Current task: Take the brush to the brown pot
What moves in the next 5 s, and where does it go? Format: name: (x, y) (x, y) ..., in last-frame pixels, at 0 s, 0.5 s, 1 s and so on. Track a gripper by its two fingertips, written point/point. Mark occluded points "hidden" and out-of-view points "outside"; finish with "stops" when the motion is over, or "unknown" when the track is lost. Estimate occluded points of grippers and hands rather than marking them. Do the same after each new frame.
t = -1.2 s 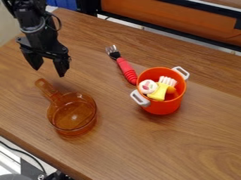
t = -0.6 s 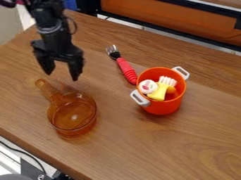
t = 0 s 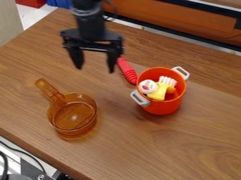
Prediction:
yellow brush with white bristles: (163, 88) (163, 88) (163, 88) (163, 88) (163, 88) (163, 88) (164, 89) (168, 88) (166, 88) (162, 79) (157, 70)
orange pot with gray handles: (161, 91) (161, 91) (161, 91) (161, 91) (161, 91) (161, 91) (160, 91) (161, 90) (158, 91) (155, 91) (154, 90)
black gripper: (79, 68)/(111, 73) (107, 74)/(142, 75) (126, 80)/(160, 81) (143, 86)/(172, 88) (146, 90)/(174, 90) (149, 92)/(178, 92) (151, 92)/(178, 94) (157, 95)/(177, 96) (155, 96)/(174, 96) (153, 90)/(172, 90) (149, 83)/(168, 83)

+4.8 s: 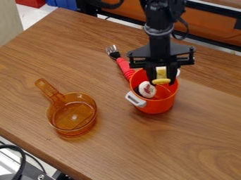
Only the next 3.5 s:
yellow brush with white bristles: (161, 71) (142, 68) (90, 67) (69, 86) (69, 110) (67, 110) (68, 114) (68, 114)
black gripper: (153, 85)/(171, 84) (134, 80)/(153, 81) (78, 74)/(99, 78) (56, 91)/(75, 97) (56, 115)/(74, 122) (54, 113)/(73, 120) (48, 104)/(78, 112) (46, 94)/(76, 102)

